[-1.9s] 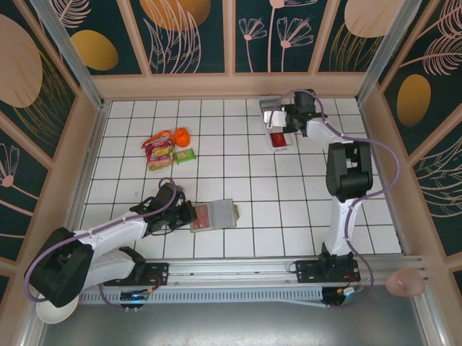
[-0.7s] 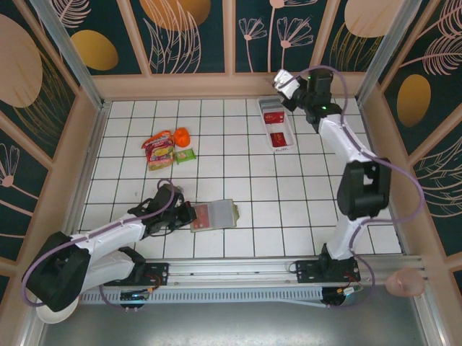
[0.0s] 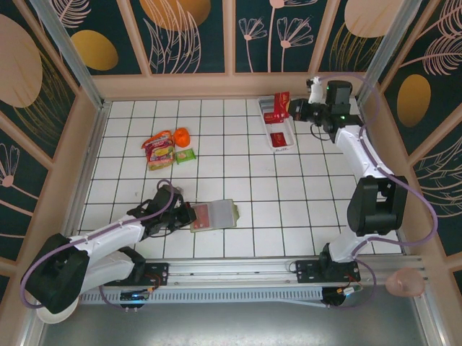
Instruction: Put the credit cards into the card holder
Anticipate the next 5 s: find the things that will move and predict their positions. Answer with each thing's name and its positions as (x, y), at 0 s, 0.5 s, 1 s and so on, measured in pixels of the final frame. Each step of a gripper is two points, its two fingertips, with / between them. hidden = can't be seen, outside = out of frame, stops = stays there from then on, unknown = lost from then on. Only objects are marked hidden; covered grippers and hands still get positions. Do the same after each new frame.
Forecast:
white plastic card tray: (276, 124) (276, 124) (276, 124) (277, 124) (278, 123) (278, 123) (278, 123) (278, 123) (277, 123) (275, 137) (279, 156)
red credit card: (282, 105) (287, 114) (287, 128) (288, 132) (286, 136) (283, 138) (283, 138) (283, 138) (282, 138) (283, 152) (283, 173)
red credit card: (279, 107) (270, 127) (271, 126) (271, 127) (272, 127) (273, 126) (274, 124) (275, 122) (275, 122) (274, 136) (278, 156)
robot's right gripper: (287, 106)/(288, 106) (290, 114)/(290, 114) (289, 125)/(289, 125) (294, 131)/(295, 132) (295, 132)/(300, 133) (276, 136)/(290, 127) (280, 115)/(287, 99) (284, 108)/(294, 101) (286, 139)/(293, 137) (292, 150)/(293, 150) (293, 175)/(295, 174)

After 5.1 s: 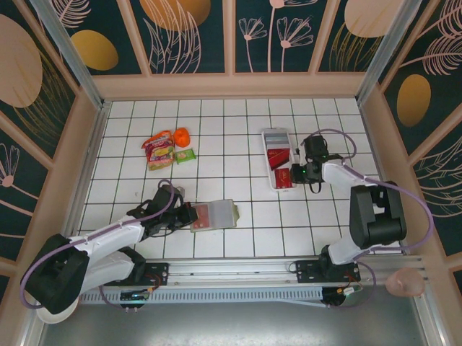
robot's right gripper: (293, 177)/(300, 177) (289, 146)/(299, 141) (281, 148)/(284, 138) (276, 149)/(278, 138) (273, 153)/(275, 141) (274, 153)/(276, 136) (273, 153)/(274, 134) (276, 149)/(276, 136) (277, 145)/(277, 142) (278, 145)/(278, 144) (279, 148)/(279, 147)

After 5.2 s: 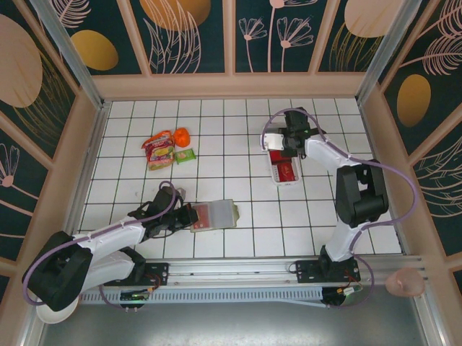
red credit card: (281, 156) hidden (218, 201) (215, 205) (214, 210) stops
robot's right gripper: (280, 144)/(280, 144) (261, 134)/(262, 134) (231, 195)/(232, 195) (219, 201)/(220, 201) (218, 205)/(219, 205) (218, 208)/(219, 208) (220, 208)/(220, 208) (221, 207)/(221, 207) stops

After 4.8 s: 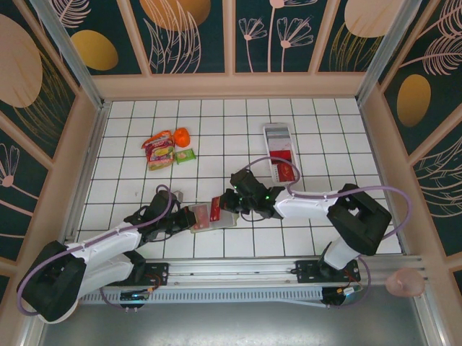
red credit card: (215, 208) (213, 210) (209, 214) (207, 216) (203, 217) (199, 217) (198, 217) (197, 217) (197, 217) hidden hidden
robot's left gripper: (195, 220)/(195, 219) (195, 220)/(195, 220) (193, 220)/(196, 218) (184, 220)/(195, 216) (185, 221)/(191, 218) (185, 221)/(191, 218) (183, 221)/(191, 218) (184, 222)/(193, 218) (185, 222)/(193, 218) (197, 218)/(204, 214) (204, 209)/(210, 205)
robot's right gripper: (221, 204)/(221, 204) (218, 206)/(219, 206) (215, 210)/(216, 210) (214, 212)/(214, 212) (208, 211)/(209, 211) (201, 212)/(202, 212) (204, 209)/(210, 210) (216, 214)/(216, 214) stops

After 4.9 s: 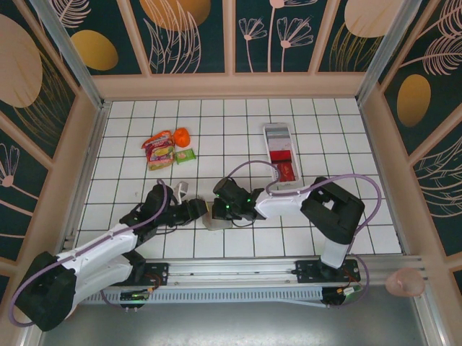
robot's left gripper: (202, 212)/(209, 208) (209, 210)/(215, 207) (218, 210)/(224, 207) (216, 210)/(217, 209) (217, 210)/(217, 210) (217, 210)/(217, 210) (217, 210)/(217, 210) (217, 210)/(217, 210) (216, 210)/(216, 210) (215, 210)/(215, 210) (213, 208)/(213, 208)
robot's right gripper: (216, 213)/(216, 213) (228, 200)/(229, 200) (241, 206)/(246, 207) (230, 207)/(235, 208) (230, 207)/(232, 207) (229, 208)/(229, 208) (227, 208)/(227, 208) (225, 209)/(225, 209) stops

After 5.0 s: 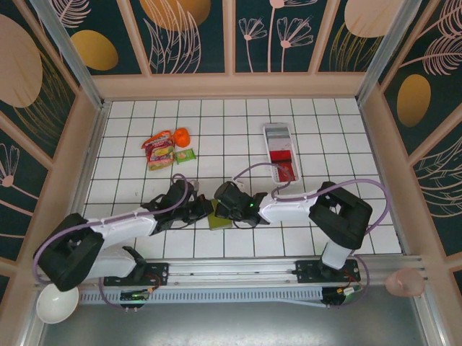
robot's left gripper: (212, 208)/(213, 208) (207, 212)/(207, 212) (205, 217)/(206, 217) (201, 216)/(210, 212) (203, 215)/(210, 212) (204, 214)/(209, 211) (210, 211)/(213, 209) (214, 213)/(216, 212) stops
robot's right gripper: (223, 210)/(223, 211) (223, 209)/(223, 209) (224, 208)/(224, 208) (226, 207)/(227, 207) (226, 210)/(226, 210) (226, 211)/(226, 211) (228, 209)/(228, 209) (231, 209)/(231, 209) stops

